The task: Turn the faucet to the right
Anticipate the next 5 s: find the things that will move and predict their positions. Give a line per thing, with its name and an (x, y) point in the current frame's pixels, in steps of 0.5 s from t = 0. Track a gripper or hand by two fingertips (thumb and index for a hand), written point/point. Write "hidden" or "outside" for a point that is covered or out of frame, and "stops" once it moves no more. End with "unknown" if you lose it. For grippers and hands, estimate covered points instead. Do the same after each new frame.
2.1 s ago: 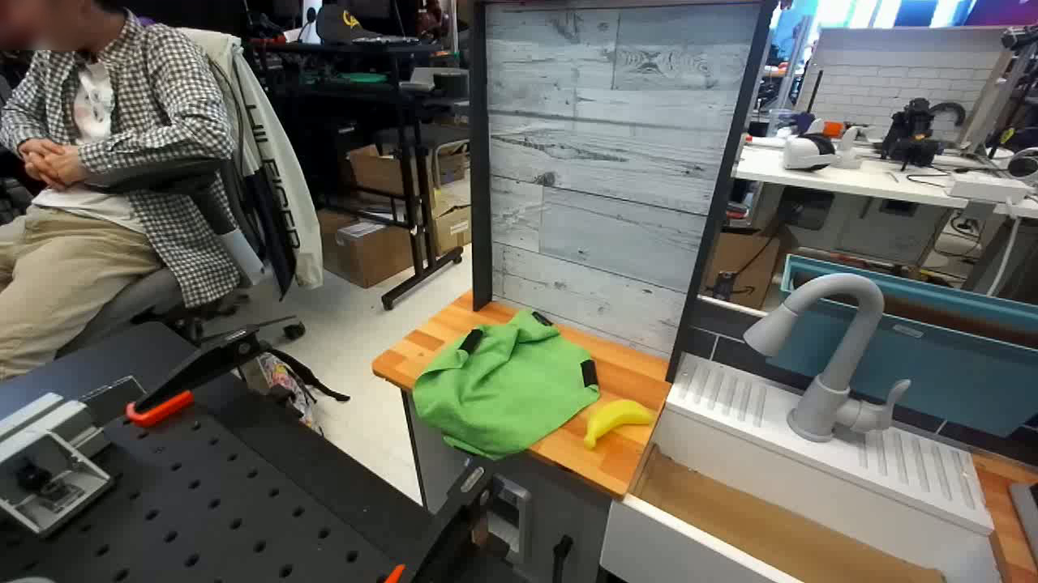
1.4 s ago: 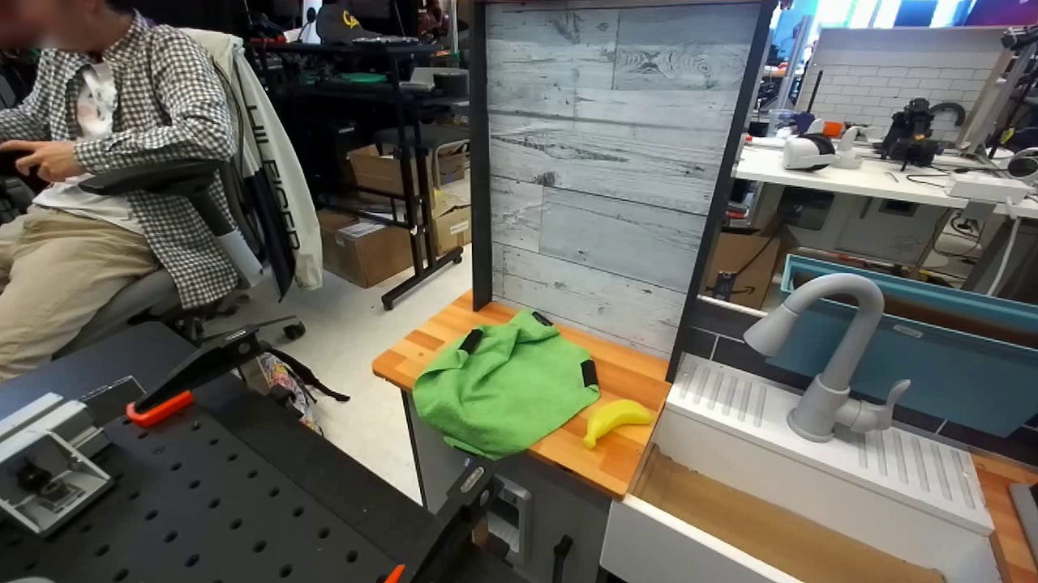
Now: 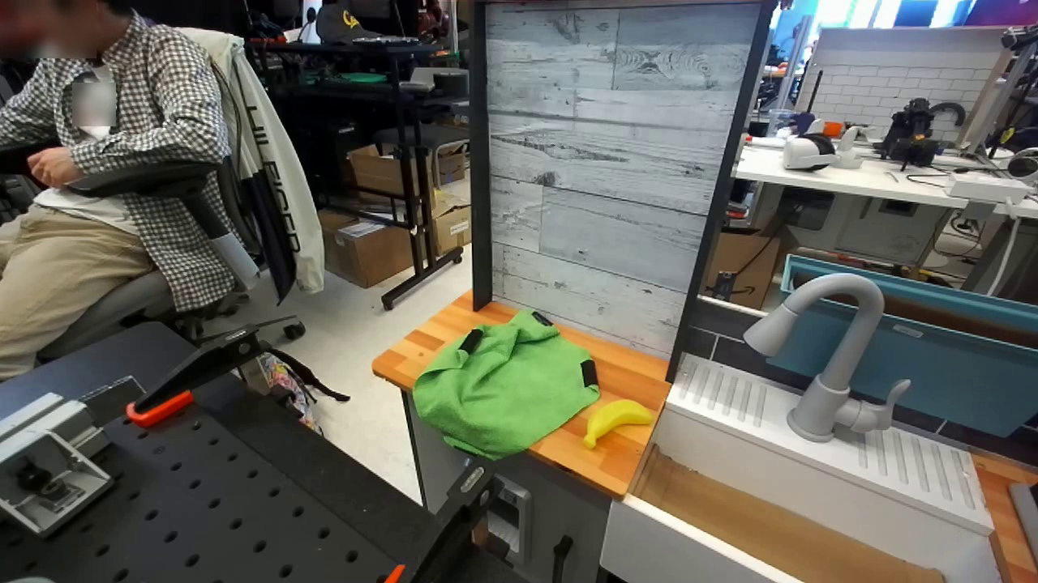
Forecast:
human hand on the left: outside outside outside outside outside outside (49, 145)/(71, 155) (63, 146)/(84, 172) stops
gripper: outside outside outside (657, 26)/(560, 25) (701, 129)/(611, 117) (736, 196)/(652, 172) (768, 242)/(692, 206) (808, 274)/(737, 232) (843, 303)/(773, 260) (837, 330)/(771, 289) (829, 330)/(767, 291)

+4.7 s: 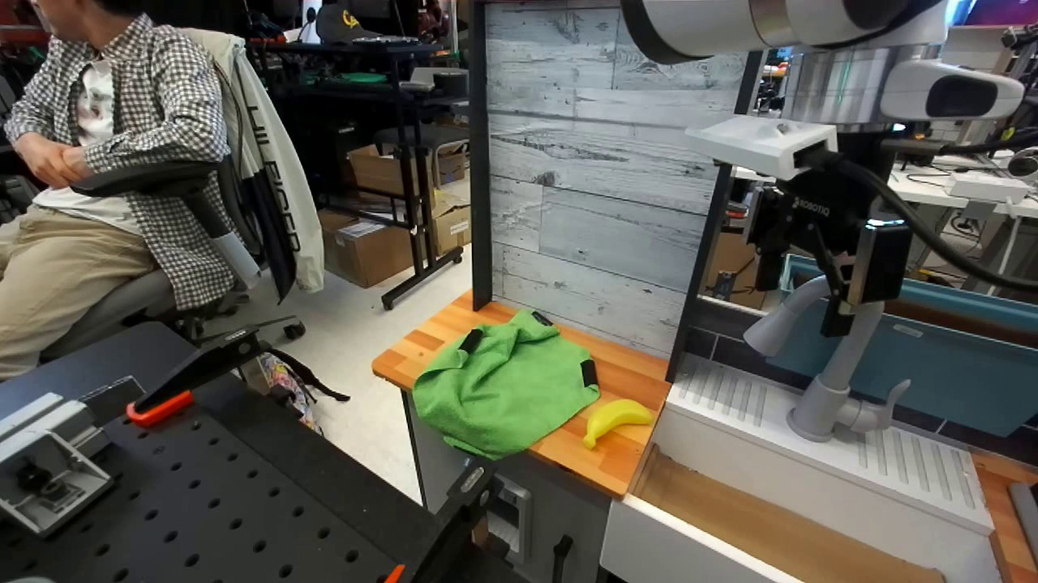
gripper: (832, 333)/(768, 292) (830, 326)/(768, 288) (810, 322)/(780, 303) (802, 318)/(786, 307) (806, 318)/(788, 307) (825, 332)/(802, 321) (854, 351)/(826, 338) (858, 353)/(829, 340) (878, 362)/(827, 341) (934, 373)/(821, 330) (931, 368)/(819, 326)

